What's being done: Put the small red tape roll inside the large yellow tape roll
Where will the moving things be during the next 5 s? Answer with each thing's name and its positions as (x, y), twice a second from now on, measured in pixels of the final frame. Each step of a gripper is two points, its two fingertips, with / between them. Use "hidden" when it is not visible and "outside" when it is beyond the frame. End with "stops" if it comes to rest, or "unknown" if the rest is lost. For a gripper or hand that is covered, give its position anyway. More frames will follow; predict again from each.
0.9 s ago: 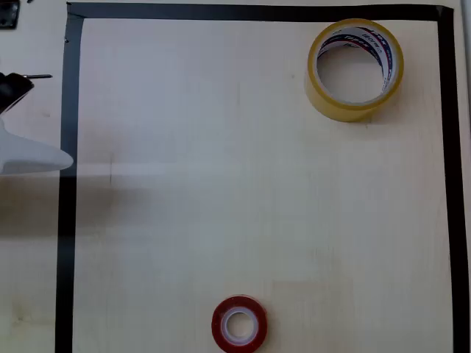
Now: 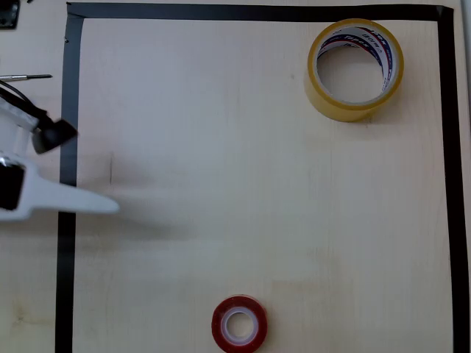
small red tape roll: (239, 324) (239, 324) (239, 324) (239, 324) (239, 324) (237, 325) (242, 303) (264, 182) (291, 51) (314, 53) (337, 55)
gripper: (108, 208)/(121, 209) (161, 249)/(184, 258) (201, 287)/(223, 299) (207, 303)/(230, 319) (208, 308)/(230, 323) (215, 314)/(237, 330) (213, 311)/(221, 317) (250, 163)/(260, 163) (284, 52)/(293, 47) (319, 74)/(328, 70) (318, 67)/(327, 63)

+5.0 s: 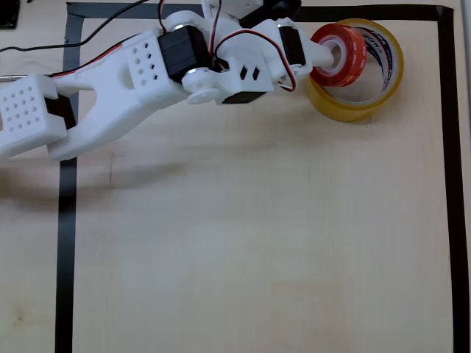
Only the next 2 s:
small red tape roll: (337, 55) (347, 82) stops
gripper: (318, 67)/(327, 63) (306, 73)/(327, 64) (241, 77)/(241, 77) (156, 153)/(156, 153) (99, 189)/(99, 189)

